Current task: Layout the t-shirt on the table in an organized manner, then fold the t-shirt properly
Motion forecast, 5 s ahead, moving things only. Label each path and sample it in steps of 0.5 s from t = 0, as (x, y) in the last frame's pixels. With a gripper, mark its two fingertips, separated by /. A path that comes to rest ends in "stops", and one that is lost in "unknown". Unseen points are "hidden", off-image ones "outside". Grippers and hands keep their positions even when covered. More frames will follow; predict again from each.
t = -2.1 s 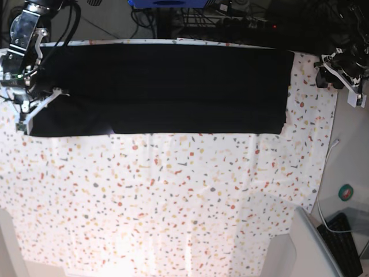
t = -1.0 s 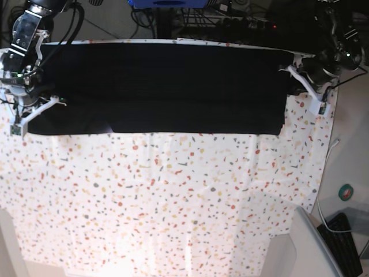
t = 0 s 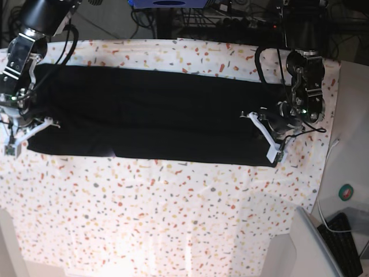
black t-shirt: (156, 115) (156, 116) (156, 117) (156, 117) (156, 117) (156, 117) (164, 116) (165, 116) (158, 117) (151, 117) (149, 117)
robot's left gripper: (255, 135)/(255, 135) (255, 118)/(254, 118) (257, 118)/(256, 118) (293, 124)/(293, 124) (312, 130)/(286, 139) (282, 135)/(257, 143) (273, 137)/(271, 138) (290, 137)/(288, 138) (216, 131)/(214, 131) (189, 140)/(187, 140) (186, 137)/(184, 137)
robot's right gripper: (31, 135)/(31, 135) (42, 154)/(42, 154) (29, 150)/(29, 150) (19, 162)/(19, 162) (23, 155)/(23, 155) (24, 148)/(24, 148) (24, 148)/(24, 148) (24, 144)/(24, 144) stops

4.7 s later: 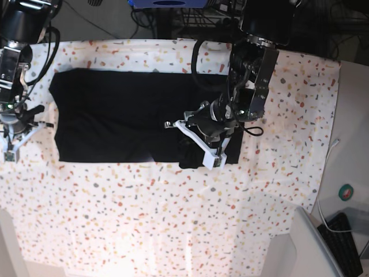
black t-shirt: (149, 117) (149, 117) (149, 117) (149, 117) (149, 117) (149, 117) (149, 117) (149, 117) (150, 116) (145, 126) (165, 128)
robot's left gripper: (184, 140)/(182, 140) (184, 137)/(182, 137) (182, 137)/(179, 137) (150, 135)/(127, 128) (276, 137)/(276, 137) (300, 115)/(300, 115) (278, 116)/(278, 116) (251, 124)/(251, 124) (242, 127)/(242, 127) (215, 135)/(215, 135) (209, 137)/(209, 137)
robot's right gripper: (24, 144)/(24, 144) (24, 144)/(24, 144) (24, 145)/(24, 145) (24, 145)/(24, 145) (28, 149)/(24, 146) (57, 136)/(43, 129) (64, 130)/(51, 123) (84, 128)/(71, 121) (90, 124)/(84, 122) (89, 141)/(87, 140) (138, 149)/(136, 149)

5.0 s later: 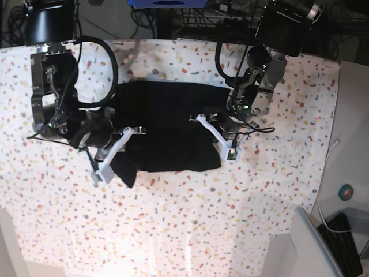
black t-shirt: (165, 128) (172, 128) (177, 127) (179, 127) (179, 127) (179, 127) (179, 127) (180, 127) (182, 128) stops
robot's left gripper: (209, 137)/(209, 137) (212, 136)/(212, 135) (214, 134)/(213, 134) (226, 132)/(226, 132) (273, 110)/(273, 110) (295, 101)/(295, 101) (299, 103)/(299, 103) (307, 104)/(307, 104) (325, 104)/(325, 104) (346, 92)/(346, 92) (283, 110)/(283, 110)
robot's right gripper: (138, 149)/(136, 149) (171, 155)/(169, 155) (176, 152)/(174, 152) (182, 147)/(180, 146) (180, 140)/(178, 140) (181, 141)/(179, 140) (191, 143)/(177, 140) (210, 145)/(195, 143) (231, 160)/(215, 160) (191, 138)/(191, 138) (164, 162)/(164, 162)

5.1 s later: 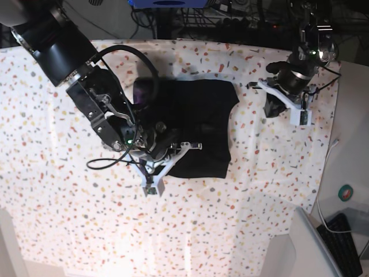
black t-shirt: (183, 128) (183, 128) (183, 128) (182, 128) (177, 128) (176, 128) (176, 128) (169, 127) (157, 126) (148, 123) (143, 118)
robot's left gripper: (267, 116)/(266, 116) (231, 111)/(231, 111) (232, 110)/(232, 110) (233, 110)/(233, 110) (236, 117)/(236, 117) (251, 137)/(216, 140) (233, 136)/(201, 137) (209, 135)/(206, 135) (198, 145)/(196, 143) (165, 154)/(165, 151) (148, 143)/(149, 140)
robot's right gripper: (170, 163)/(170, 163) (142, 188)/(142, 188) (141, 183)/(141, 183) (148, 176)/(148, 176) (162, 185)/(162, 185) (149, 177)/(148, 177) (116, 171)/(115, 171) (56, 171)/(56, 171) (20, 133)/(20, 133) (21, 127)/(21, 127) (41, 128)/(41, 128)

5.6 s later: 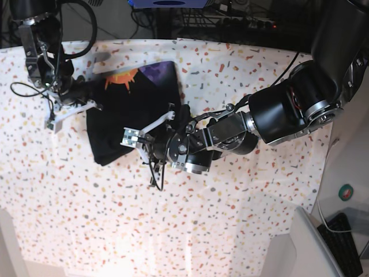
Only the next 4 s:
black t-shirt: (136, 111) (135, 115) (137, 119) (138, 119) (138, 118) (137, 116) stops
robot's left gripper: (140, 145)/(140, 143) (133, 151)/(133, 148) (135, 162)/(137, 144) (138, 201)/(134, 192) (163, 119)/(163, 118) (172, 98)/(172, 98) (215, 74)/(215, 74) (212, 3)/(212, 3) outside
robot's right gripper: (80, 112)/(80, 112) (87, 103)/(87, 103) (86, 103)/(86, 103) (75, 99)/(75, 99) (103, 114)/(103, 114) (107, 97)/(107, 97) (78, 83)/(78, 83) outside outside

